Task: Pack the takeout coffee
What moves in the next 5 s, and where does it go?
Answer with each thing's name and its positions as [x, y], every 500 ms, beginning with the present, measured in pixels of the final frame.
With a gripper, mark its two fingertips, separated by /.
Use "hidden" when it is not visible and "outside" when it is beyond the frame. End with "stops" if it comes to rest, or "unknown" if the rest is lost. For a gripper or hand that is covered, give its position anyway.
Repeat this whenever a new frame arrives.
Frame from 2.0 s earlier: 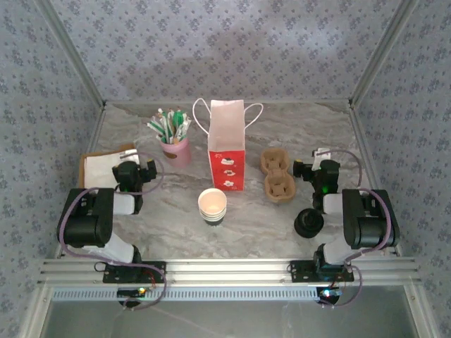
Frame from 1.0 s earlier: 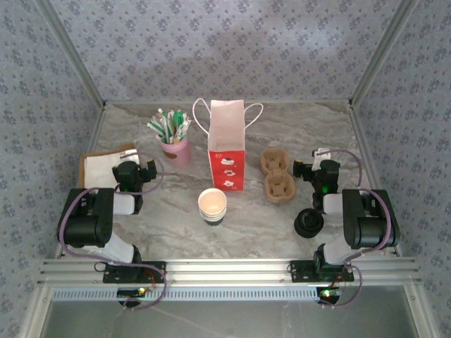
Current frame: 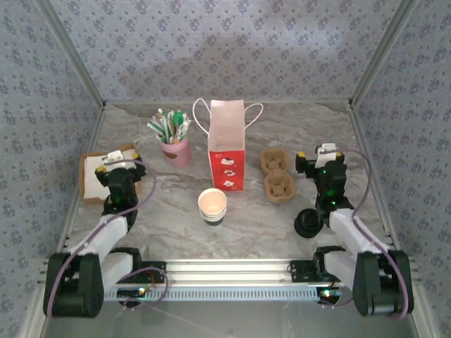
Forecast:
robot's left gripper: [106, 165]/[132, 156] [97, 164]/[120, 149] [115, 191]/[135, 180] [157, 203]/[168, 188] [173, 209]/[181, 197] [184, 214]/[192, 206] [184, 210]/[190, 203] [188, 214]/[194, 207] stops
robot's right gripper: [303, 153]/[329, 152] [314, 147]/[342, 153] [301, 172]/[323, 180] [276, 183]/[291, 186] [240, 192]/[252, 188] [227, 192]/[236, 188] [222, 195]/[230, 191] [220, 196]/[226, 193] [222, 196]/[223, 196] stops

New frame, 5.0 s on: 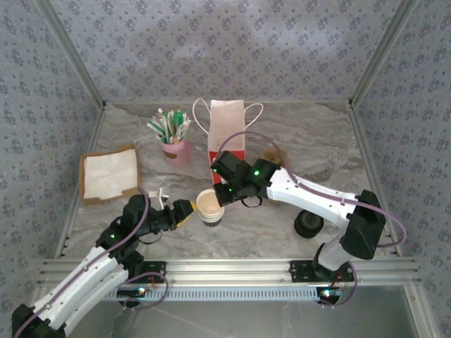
white paper cup: [210, 205] [210, 201] [209, 196] [224, 202] [239, 208] [254, 214] stops
robot's left gripper: [190, 214]/[196, 207] [190, 214]/[196, 207] [188, 214]/[195, 206] [178, 211]/[188, 203] [173, 201]/[191, 193] [184, 196]/[207, 195] [194, 194]/[219, 196] [225, 192]/[250, 201] [240, 199]/[265, 211] stops
robot's right gripper: [222, 195]/[222, 195] [223, 192]/[224, 192] [222, 187]/[223, 187] [232, 179]/[233, 179] [267, 188]/[267, 188] [266, 206]/[267, 205] [257, 204]/[280, 203] [296, 197]/[323, 207] [304, 208]/[329, 223] [300, 209]/[321, 222] [299, 208]/[319, 221]

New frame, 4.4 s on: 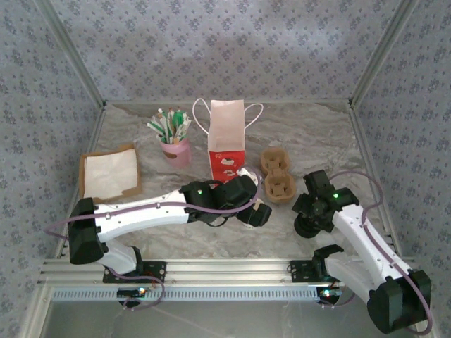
black cup lid: [309, 222] [308, 221] [307, 221] [305, 220] [304, 220] [303, 220] [304, 220] [304, 220] [303, 216] stops

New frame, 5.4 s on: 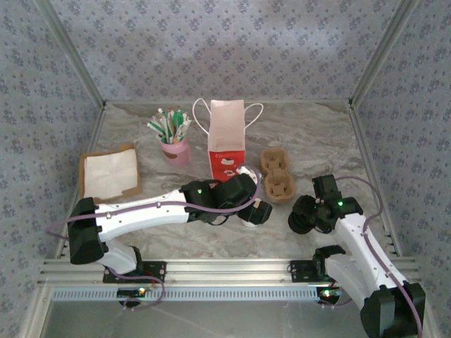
black cup lid: [303, 214] [303, 214] [304, 213] [298, 207] [280, 198] [263, 202] [254, 204] [253, 206] [252, 208] stops
robot's left gripper: [242, 196]/[266, 209] [241, 197]/[266, 209] [241, 197]/[265, 210] [236, 195]/[261, 207] [206, 186]/[232, 193] [183, 192]/[209, 196] [187, 194]/[212, 197] stops
robot's right gripper: [299, 209]/[315, 220] [299, 209]/[314, 220] [300, 209]/[316, 220] [298, 201]/[313, 210] [270, 194]/[288, 196] [252, 203]/[270, 199] [247, 203]/[265, 199] [246, 206]/[263, 202] [245, 209]/[262, 204] stops

